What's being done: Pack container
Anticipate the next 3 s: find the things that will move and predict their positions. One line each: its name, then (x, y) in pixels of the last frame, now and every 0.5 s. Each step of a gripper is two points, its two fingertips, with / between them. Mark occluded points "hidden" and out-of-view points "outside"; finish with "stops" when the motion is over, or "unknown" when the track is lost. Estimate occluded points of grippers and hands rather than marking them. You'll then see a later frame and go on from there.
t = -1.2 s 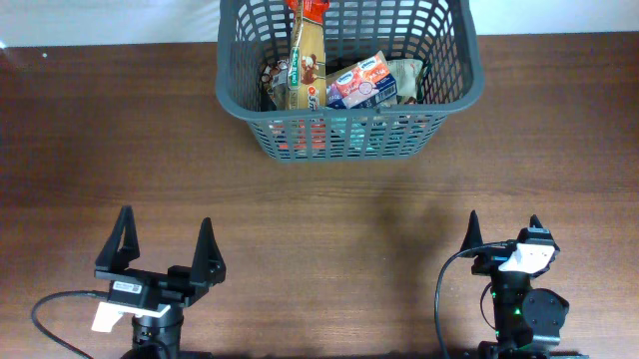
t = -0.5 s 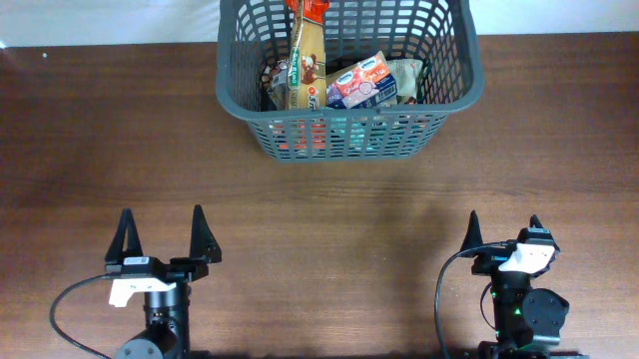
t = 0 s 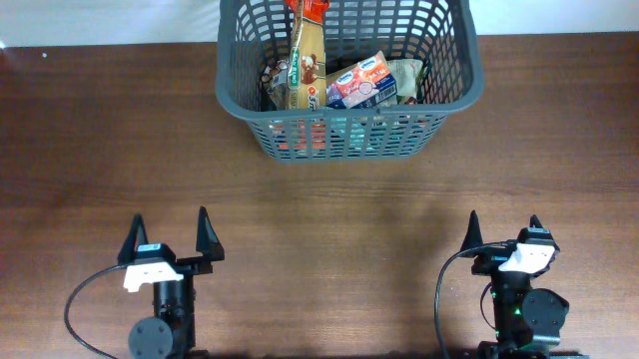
robot's left gripper: (144, 214)/(200, 208) (158, 225)/(210, 218) stops

